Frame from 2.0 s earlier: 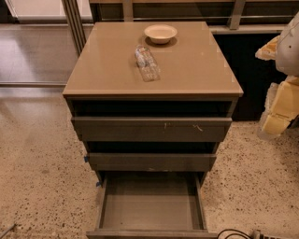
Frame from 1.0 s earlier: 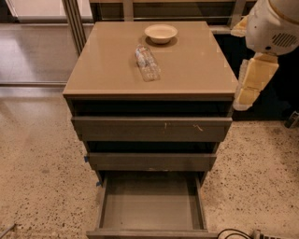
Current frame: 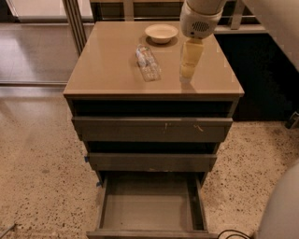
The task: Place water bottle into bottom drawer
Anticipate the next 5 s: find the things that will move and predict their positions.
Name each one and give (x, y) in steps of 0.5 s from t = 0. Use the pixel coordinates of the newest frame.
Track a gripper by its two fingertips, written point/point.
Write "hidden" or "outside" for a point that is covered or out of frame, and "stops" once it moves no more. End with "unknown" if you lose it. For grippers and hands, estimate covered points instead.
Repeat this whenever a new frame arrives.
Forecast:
robot gripper with yellow fingers: (185, 81)/(185, 25) (174, 77)/(175, 25) (168, 71)/(168, 22) (155, 65)/(160, 21) (143, 63)/(151, 21) (139, 64)/(148, 22) (127, 68)/(137, 27) (128, 68)/(138, 28) (130, 72)/(143, 34) (132, 76)/(144, 38) (131, 78)/(144, 39)

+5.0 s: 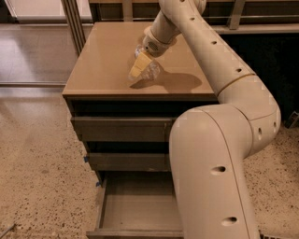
clear plastic water bottle: (147, 63) (140, 64) (136, 63) (135, 62) (135, 62) (132, 58) (125, 46) (121, 34) (122, 36) (124, 39) (120, 42)
robot gripper with yellow fingers: (131, 78)/(144, 39) (133, 83)/(144, 46) (134, 82)/(144, 54) (136, 79)/(142, 61) (137, 77)/(142, 64) (136, 74)/(141, 60) (133, 65)/(138, 48) (131, 57)/(137, 36) (133, 60)/(139, 38) (135, 63)/(141, 41) (133, 65)/(137, 42)

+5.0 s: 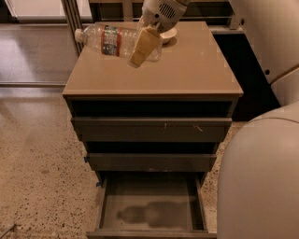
clear plastic water bottle: (120, 42) (130, 47) (153, 86) (171, 129) (168, 142) (161, 150) (153, 166) (148, 179) (147, 185) (150, 192) (159, 203)
robot gripper with yellow fingers: (133, 65)/(137, 42) (147, 74)/(148, 46) (169, 112)/(168, 82) (185, 152)/(181, 124) (181, 162)/(177, 137) (174, 168)/(170, 144) (166, 183)/(162, 159) (161, 195)/(157, 173) (160, 200)/(158, 180) (162, 207)/(160, 189) (167, 218)/(167, 202)

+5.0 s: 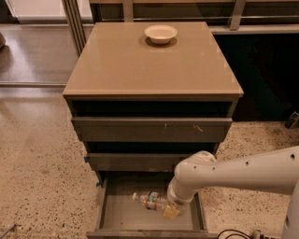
clear plastic water bottle: (159, 203) (153, 191) (151, 187) (153, 192) (157, 200) (157, 196) (157, 196) (157, 199) (154, 199) stops
robot gripper with yellow fingers: (167, 218)/(167, 202) (157, 207)/(161, 192) (154, 203)/(159, 189) (155, 208)/(161, 194) (160, 215)/(165, 203) (160, 210)/(164, 199) (160, 211)/(164, 199) (158, 214)/(164, 202) (156, 214)/(161, 202) stops

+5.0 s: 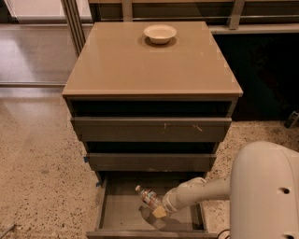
clear plastic water bottle: (152, 200) (152, 200) (150, 197) (150, 194) (153, 194) (156, 196) (158, 195) (155, 196) (153, 198) (153, 198) (142, 203)
robot gripper with yellow fingers: (154, 215)/(159, 204) (153, 214)/(159, 203) (151, 212)/(156, 201) (150, 208)/(156, 198) (151, 208)/(156, 198) (153, 209)/(157, 199) (155, 207)/(158, 198) (151, 208)/(155, 199) (149, 209)/(152, 200) (149, 209)/(152, 200) (146, 209)/(151, 203)

